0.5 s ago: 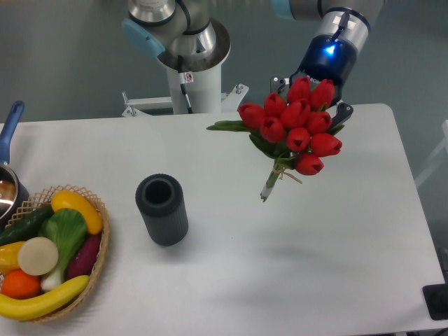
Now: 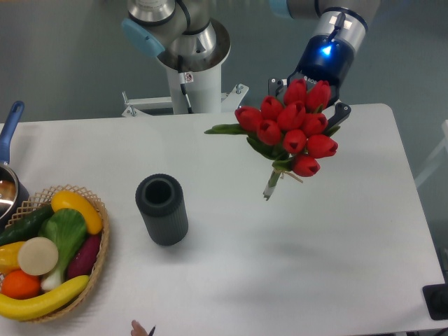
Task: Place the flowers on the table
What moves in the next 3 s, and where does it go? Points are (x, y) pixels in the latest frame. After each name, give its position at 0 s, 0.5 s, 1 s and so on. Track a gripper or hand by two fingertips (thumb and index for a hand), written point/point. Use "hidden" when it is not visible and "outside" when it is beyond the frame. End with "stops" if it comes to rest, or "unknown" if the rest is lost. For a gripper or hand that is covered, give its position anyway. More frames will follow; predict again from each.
red tulip bouquet: (288, 133) (290, 152) (292, 171) (296, 190) (291, 209) (287, 222) (286, 226)
dark ribbed cylindrical vase: (162, 209) (161, 208) (161, 207) (150, 223) (150, 230) stops
human hand: (112, 335)/(134, 321) (129, 282)/(163, 264) (146, 229)/(192, 207) (138, 247)/(178, 221) (139, 298)/(169, 272) outside outside
gripper: (293, 153)/(273, 145) (312, 150)/(292, 145) (309, 159)/(291, 156) (317, 179)/(302, 174) (311, 199)/(298, 192) (305, 211)/(293, 204) (316, 216)/(285, 196)

